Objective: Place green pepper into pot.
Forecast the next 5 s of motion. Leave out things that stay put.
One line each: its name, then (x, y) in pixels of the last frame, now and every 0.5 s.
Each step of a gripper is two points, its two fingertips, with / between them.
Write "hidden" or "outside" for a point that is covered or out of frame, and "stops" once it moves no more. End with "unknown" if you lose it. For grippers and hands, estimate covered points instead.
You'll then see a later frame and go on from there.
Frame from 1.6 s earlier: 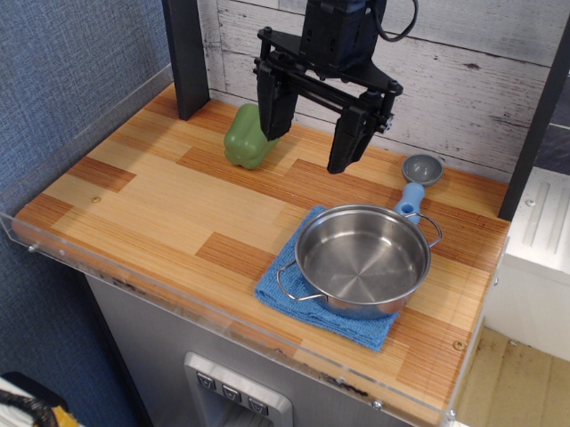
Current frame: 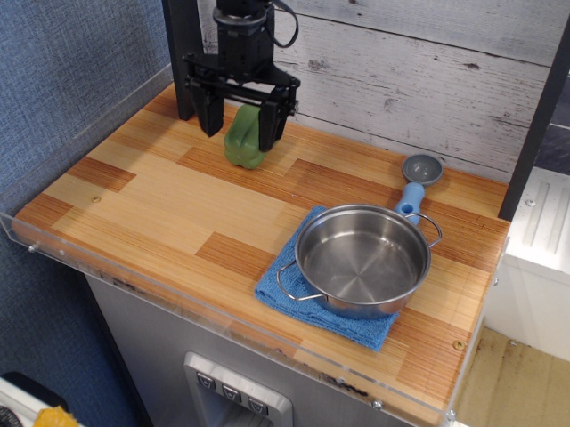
green bell pepper: (251, 136) (251, 136) (248, 137) (246, 138) (253, 137) (285, 153) (321, 195) (357, 222) (374, 241) (373, 249) (373, 254)
black robot gripper: (211, 134)/(266, 149) (217, 133)/(270, 146) (219, 137)/(268, 151) (220, 141)/(267, 156) (226, 140)/(276, 155) (255, 157)/(310, 175) (286, 197)/(348, 220) (324, 220)/(384, 247) (343, 238)/(400, 267) (330, 213)/(392, 244) (322, 198)/(387, 230)

